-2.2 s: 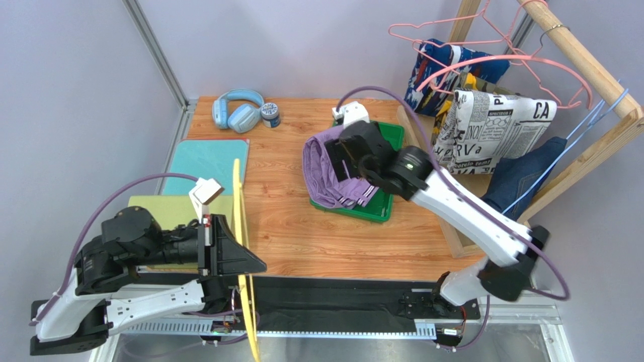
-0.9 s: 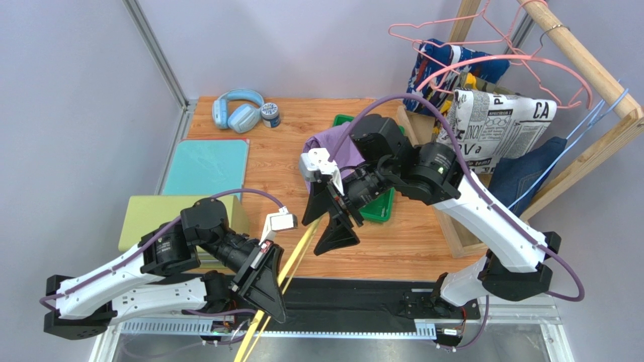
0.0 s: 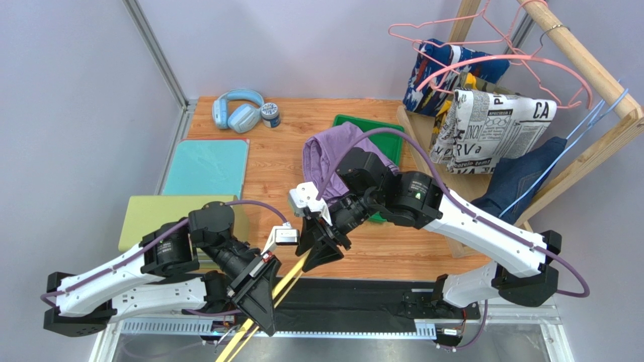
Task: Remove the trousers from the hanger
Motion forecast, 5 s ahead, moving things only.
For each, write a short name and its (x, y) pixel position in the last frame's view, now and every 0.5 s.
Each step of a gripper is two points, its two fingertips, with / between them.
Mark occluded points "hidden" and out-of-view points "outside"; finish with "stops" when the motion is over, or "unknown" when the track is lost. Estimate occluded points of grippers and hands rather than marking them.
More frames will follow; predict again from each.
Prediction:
yellow hanger: (264, 310) (244, 316) (269, 308) (310, 254) (350, 187) (365, 161) (357, 159) (354, 160) (351, 179) (344, 202) (350, 200)
left gripper: (276, 332)/(271, 336) (278, 322)/(273, 327) (246, 267)/(242, 272) (228, 227)/(225, 231) (269, 213)/(266, 217) (339, 186)/(336, 192) (387, 169)/(383, 174) (384, 172)/(381, 176) (371, 203)/(369, 207) (354, 229)/(353, 234) (346, 227)/(345, 233)
right gripper: (297, 255)/(303, 271) (309, 279)/(314, 289) (330, 280)/(334, 289) (358, 250)/(361, 256) (383, 209)/(385, 213) (394, 193)/(395, 197) (390, 198)/(391, 203) (384, 210)/(380, 221) (368, 234)/(357, 255) (345, 257)/(343, 272) (335, 260)/(334, 268)

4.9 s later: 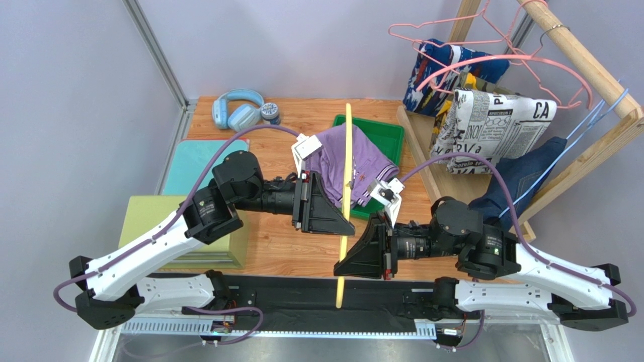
yellow hanger: (346, 203) (381, 173) (381, 161) (436, 127) (487, 104) (508, 100) (516, 94) (518, 90) (520, 94) (522, 97) (509, 113)
left gripper: (355, 229)/(354, 234) (271, 212)/(270, 222) (252, 219)/(255, 227) (252, 224)/(255, 231) (259, 226)/(264, 234) (267, 228)/(272, 236) (269, 230)/(274, 238) (270, 231)/(275, 239) (273, 234)/(277, 242) (275, 235)/(279, 244) (279, 236)/(283, 245)
right gripper: (335, 265)/(334, 274) (335, 213)/(336, 218) (320, 182)/(321, 187) (367, 132)/(368, 137) (421, 96)/(421, 102) (451, 83)/(450, 88) (462, 70)/(460, 75) (473, 64)/(470, 69) (481, 68)/(478, 73) (471, 77)/(469, 82) (447, 114)/(446, 119)

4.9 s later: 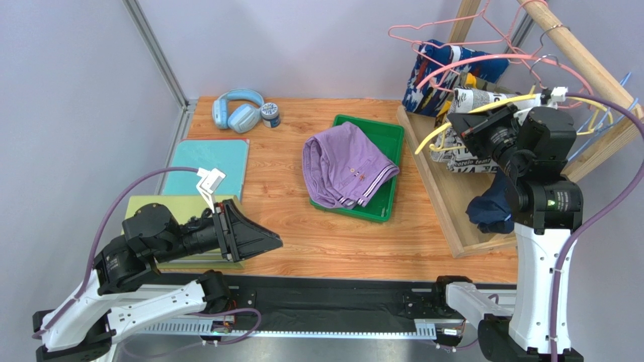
yellow hanger: (511, 113) (493, 113) (489, 106) (505, 96) (507, 89) (512, 91) (514, 103) (516, 113) (530, 134) (551, 151) (553, 151)
left gripper: (279, 236)/(283, 245) (279, 236)/(283, 245) (282, 236)/(286, 245) (277, 238)/(281, 247) (277, 238)/(281, 247) (277, 238)/(281, 247) (279, 239)/(283, 248) (292, 241)/(296, 251) (311, 244)/(315, 254) (327, 248)/(331, 260) (322, 250)/(325, 263)
right gripper: (449, 113)/(448, 118) (432, 128)/(432, 133) (429, 118)/(429, 123) (459, 87)/(458, 92) (466, 81)/(465, 86) (476, 76)/(474, 81) (475, 89)/(473, 94) (469, 104)/(471, 110) (478, 144)/(483, 152) (506, 190)/(514, 186) (519, 194)/(529, 190)

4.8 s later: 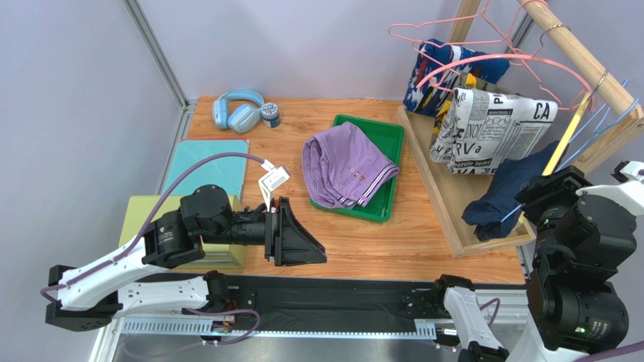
yellow hanger: (557, 153) (543, 148) (539, 145) (538, 145) (536, 142) (535, 141) (537, 143) (536, 142) (531, 134) (544, 153) (544, 152)
light blue wire hanger: (565, 161) (565, 161) (565, 161) (561, 159) (557, 156) (561, 155) (542, 168) (551, 187) (500, 179) (454, 152) (393, 170)
dark blue denim trousers: (515, 191) (515, 191) (515, 191) (514, 190) (510, 188) (512, 188) (490, 215) (496, 227) (459, 235) (435, 216) (382, 208)
left gripper: (323, 248)/(327, 261) (319, 252)/(322, 265) (316, 255)/(319, 267) (318, 255)/(322, 267) (318, 254)/(322, 266) (319, 254)/(323, 266) (318, 254)/(322, 266) (318, 258)/(322, 270) (311, 260)/(312, 272) (316, 235)/(318, 248) (340, 196)/(340, 204)
right gripper: (515, 196)/(527, 184) (526, 189)/(533, 204) (518, 188)/(526, 203) (516, 184)/(524, 197) (513, 177)/(520, 190) (521, 177)/(525, 185) (509, 198)/(514, 192) (525, 193)/(530, 195) (476, 192)/(479, 197) (439, 160)/(441, 164) (387, 173)/(389, 177)

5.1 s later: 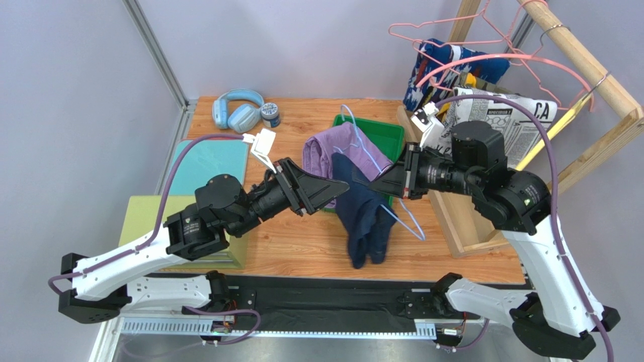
light blue wire hanger: (372, 181) (347, 193) (342, 198) (336, 203) (310, 210) (273, 219) (254, 225) (249, 229) (245, 232) (241, 233) (234, 231)
dark blue denim trousers: (362, 208) (335, 209) (326, 211) (315, 208) (284, 207) (257, 211) (248, 214) (243, 216) (236, 218) (230, 217) (233, 210)
left gripper: (348, 183)/(348, 189) (353, 168)/(352, 173) (351, 174)/(350, 179) (350, 180)/(348, 184) (336, 184)/(335, 188) (301, 197)/(299, 201) (278, 203)/(277, 208) (270, 207)/(269, 212) (267, 209)/(266, 214) (265, 212)/(264, 216) (254, 216)/(253, 220)
right gripper: (369, 184)/(371, 188) (341, 203)/(343, 207) (339, 208)/(341, 212) (335, 214)/(337, 218) (341, 215)/(338, 227) (347, 208)/(334, 236) (296, 218)/(285, 254) (273, 223)/(264, 256) (260, 224)/(254, 256) (252, 226)/(247, 253) (255, 230)/(252, 243)

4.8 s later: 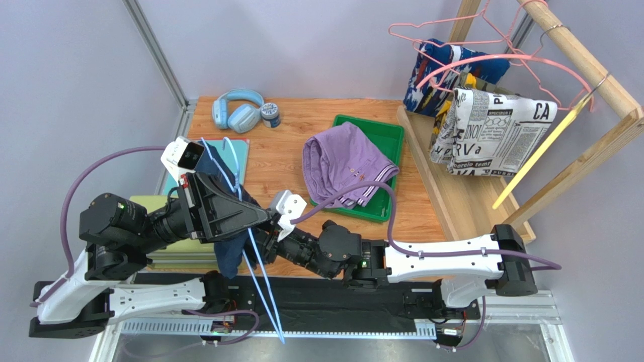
light blue wire hanger: (245, 233) (210, 227) (197, 225) (190, 222) (193, 224) (197, 224) (201, 223) (200, 223) (200, 223) (222, 222) (254, 219)
dark blue denim trousers: (229, 213) (241, 204) (231, 213) (225, 218) (245, 203) (289, 167) (351, 153) (384, 159) (374, 168) (358, 172) (351, 170)
left gripper: (269, 213)/(268, 218) (222, 221)/(220, 225) (204, 225)/(202, 229) (192, 227)/(191, 231) (200, 231)/(197, 235) (208, 231)/(206, 235) (213, 229)/(211, 233) (212, 229)/(210, 233) (212, 230)/(210, 234) (232, 231)/(231, 235) (263, 229)/(262, 233)
right gripper: (252, 231)/(249, 246) (261, 227)/(261, 234) (254, 234)/(253, 241) (251, 235)/(251, 241) (289, 196)/(289, 203) (334, 142)/(334, 149) (369, 120)/(369, 126) (377, 129)/(379, 134) (346, 151)/(351, 155) (336, 167)/(348, 174) (354, 185)/(372, 185)

